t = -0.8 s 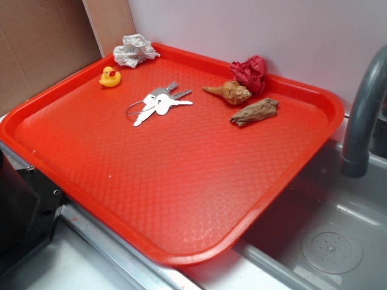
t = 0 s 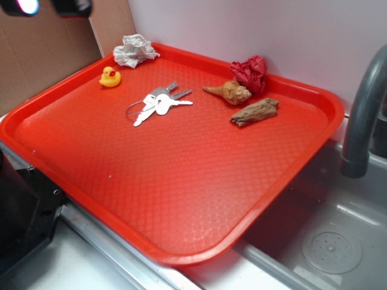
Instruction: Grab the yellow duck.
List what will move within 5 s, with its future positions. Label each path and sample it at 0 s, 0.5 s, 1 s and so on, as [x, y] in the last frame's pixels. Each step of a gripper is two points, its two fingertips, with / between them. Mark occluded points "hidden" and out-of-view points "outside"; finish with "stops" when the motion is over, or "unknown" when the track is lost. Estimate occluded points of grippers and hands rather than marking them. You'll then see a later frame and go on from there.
yellow rubber duck: [110, 77] [110, 77] [110, 77] [110, 77] [110, 77] [110, 77] [110, 77] [114, 78] [118, 79] [117, 83] [116, 87]
robot's right gripper: [33, 15]/[76, 17] [45, 51]/[89, 41] [49, 63]/[91, 52] [49, 63]/[91, 52] [77, 77]/[116, 65] [87, 80]/[125, 69] [92, 84]/[130, 74] [103, 80]/[138, 71] [113, 76]/[127, 72] [104, 67]/[115, 64] [63, 22]/[74, 17]

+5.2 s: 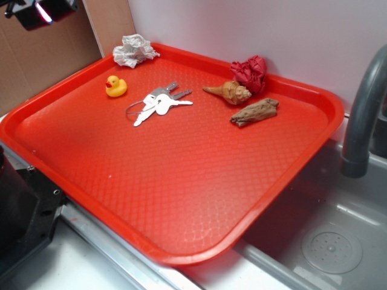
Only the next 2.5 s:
yellow rubber duck: [116, 87] [116, 87] [116, 87] [99, 72] [82, 57] [69, 45]
robot's right gripper: [56, 22]/[68, 17] [56, 51]/[74, 46] [70, 75]/[109, 68] [94, 90]/[132, 83] [103, 92]/[129, 87] [57, 44]/[85, 36]

